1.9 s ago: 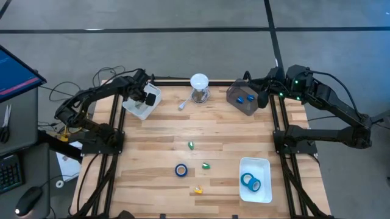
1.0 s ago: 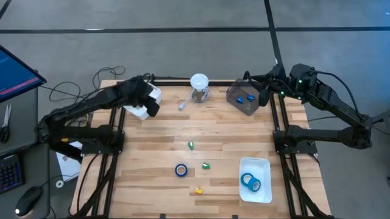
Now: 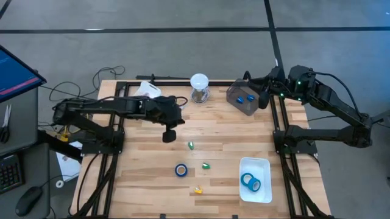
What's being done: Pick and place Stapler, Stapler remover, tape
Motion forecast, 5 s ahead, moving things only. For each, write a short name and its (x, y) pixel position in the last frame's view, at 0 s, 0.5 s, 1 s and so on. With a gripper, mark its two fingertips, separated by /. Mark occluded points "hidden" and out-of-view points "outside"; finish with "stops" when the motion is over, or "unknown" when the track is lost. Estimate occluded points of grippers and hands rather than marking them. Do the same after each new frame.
robot's left gripper: (185, 123)/(185, 123) (185, 124)/(185, 124) (168, 117)/(168, 117) (158, 126)/(158, 126) (156, 126)/(156, 126) stops
robot's right gripper: (247, 84)/(250, 81) (244, 94)/(246, 90) (227, 107)/(228, 106) (209, 108)/(210, 107) (200, 121)/(202, 120) (192, 140)/(194, 139) (190, 150)/(196, 146) (185, 151)/(192, 147) (180, 151)/(186, 148) (180, 145)/(185, 143) (172, 145)/(175, 141)

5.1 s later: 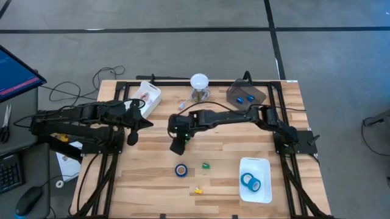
robot's right gripper: (174, 145)/(176, 140) (181, 144)/(178, 138) (186, 144)/(182, 135) (188, 145)/(184, 137) (188, 146)/(185, 142) (182, 142)/(182, 142) (177, 136)/(177, 135) (178, 132)/(178, 132) (176, 125)/(176, 125) (181, 129)/(181, 129) (194, 137)/(194, 137)

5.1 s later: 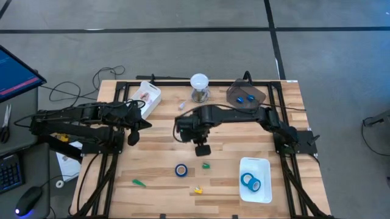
robot's right gripper: (197, 140)/(197, 140) (200, 137)/(200, 137) (215, 120)/(215, 120) (229, 116)/(229, 116) (222, 135)/(222, 135) (221, 148)/(221, 148) (216, 137)/(217, 136) (213, 155)/(213, 153) (215, 169)/(216, 164) (211, 170)/(213, 162) (209, 172)/(211, 164)

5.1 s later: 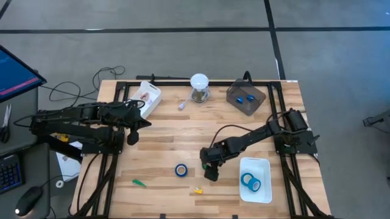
robot's right gripper: (207, 172)/(210, 164) (206, 170)/(209, 163) (205, 169)/(208, 162) (206, 170)/(209, 163) (207, 170)/(209, 164) (206, 168)/(207, 167) (206, 167)/(207, 165) (205, 161)/(206, 159) (211, 140)/(212, 138) (226, 114)/(227, 112) (236, 97)/(237, 95)

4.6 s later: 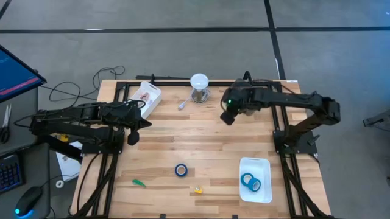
robot's left gripper: (152, 125)/(152, 125) (152, 125)/(152, 125) (152, 125)/(152, 125) (152, 125)/(152, 125) (152, 125)/(152, 125) (152, 125)/(152, 125) (152, 125)/(152, 125) (153, 127)/(153, 127) (163, 144)/(163, 144) (176, 148)/(176, 148) (179, 157)/(179, 157)
robot's right gripper: (228, 109)/(229, 107) (237, 97)/(238, 95) (245, 102)/(247, 101) (246, 101)/(249, 99) (246, 101)/(250, 99) (230, 118)/(232, 116) (207, 126)/(208, 124) (200, 132)/(201, 130) (219, 107)/(220, 106) (238, 92)/(239, 92) (251, 82)/(251, 82)

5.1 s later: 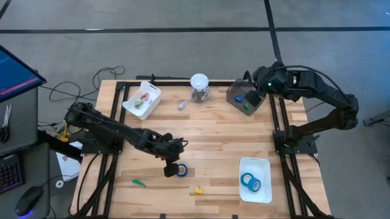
dark blue tape roll: (181, 170) (181, 170) (181, 170) (181, 170) hidden (197, 129) (202, 114) (202, 112) (202, 110) (201, 109) (200, 107)
robot's left gripper: (179, 159)/(179, 159) (179, 161)/(180, 166) (178, 162)/(180, 168) (179, 163)/(180, 167) (186, 157)/(186, 158) (197, 121)/(197, 121) (204, 110)/(204, 111) (203, 106)/(204, 107) stops
robot's right gripper: (253, 80)/(253, 80) (258, 76)/(258, 76) (261, 75)/(261, 75) (262, 75)/(262, 75) (266, 81)/(266, 81) (268, 97)/(268, 97) (246, 111)/(246, 111) (225, 114)/(225, 112) (215, 117)/(213, 112) (210, 119)/(207, 114) (206, 113)/(203, 108)

